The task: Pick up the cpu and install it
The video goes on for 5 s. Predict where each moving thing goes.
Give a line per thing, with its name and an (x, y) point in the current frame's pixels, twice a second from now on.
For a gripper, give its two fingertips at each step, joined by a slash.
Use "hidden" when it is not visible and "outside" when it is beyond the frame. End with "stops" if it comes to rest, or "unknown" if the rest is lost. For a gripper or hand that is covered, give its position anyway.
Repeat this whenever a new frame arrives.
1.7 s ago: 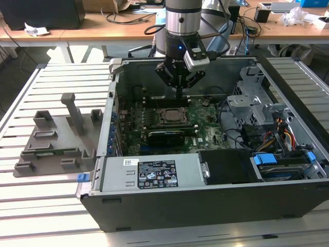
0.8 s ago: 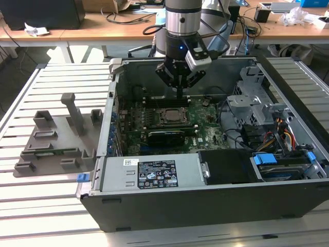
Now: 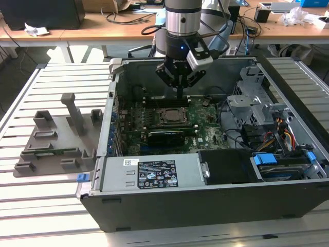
gripper: (182, 99)/(182, 99) (181, 98)/(181, 98) (181, 98)/(181, 98) (182, 98)/(181, 98) (182, 98)/(182, 98) (181, 98)/(181, 98) (177, 98)/(177, 98) (172, 98)/(171, 98) (168, 98)/(168, 98) (164, 98)/(164, 98) (161, 98)/(161, 98)

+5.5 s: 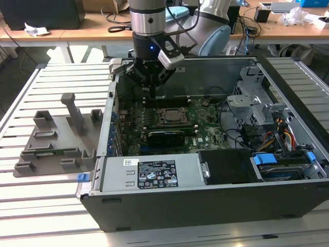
thin metal CPU socket lever: (157, 103) (157, 103) (157, 103) (157, 103) (158, 103) (159, 102) (166, 103) (169, 104) stops
gripper: (156, 98)/(155, 98) (153, 95)/(153, 95) (152, 94)/(152, 94) (152, 95)/(152, 95) (155, 95)/(155, 95) (160, 95)/(160, 95) (165, 95)/(165, 95) (172, 94)/(171, 94) (170, 94)/(170, 95) stops

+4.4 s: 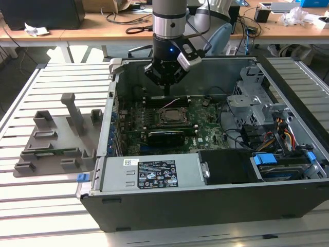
gripper: (169, 95)/(168, 95) (168, 95)/(168, 95) (168, 95)/(168, 95) (168, 99)/(167, 99) (167, 102)/(167, 102) (169, 104)/(169, 104) (170, 105)/(170, 105) (171, 105)/(170, 105) (169, 104)/(169, 104) stops

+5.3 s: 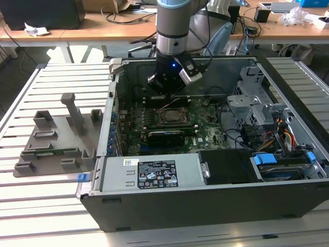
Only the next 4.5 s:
gripper: (170, 103)/(169, 103) (169, 102)/(169, 102) (170, 103)/(169, 103) (169, 103)/(169, 103) (172, 103)/(172, 103) (174, 104)/(173, 104) (174, 105)/(174, 105) (176, 106)/(176, 106) (178, 106)/(178, 106) (179, 107)/(179, 107)

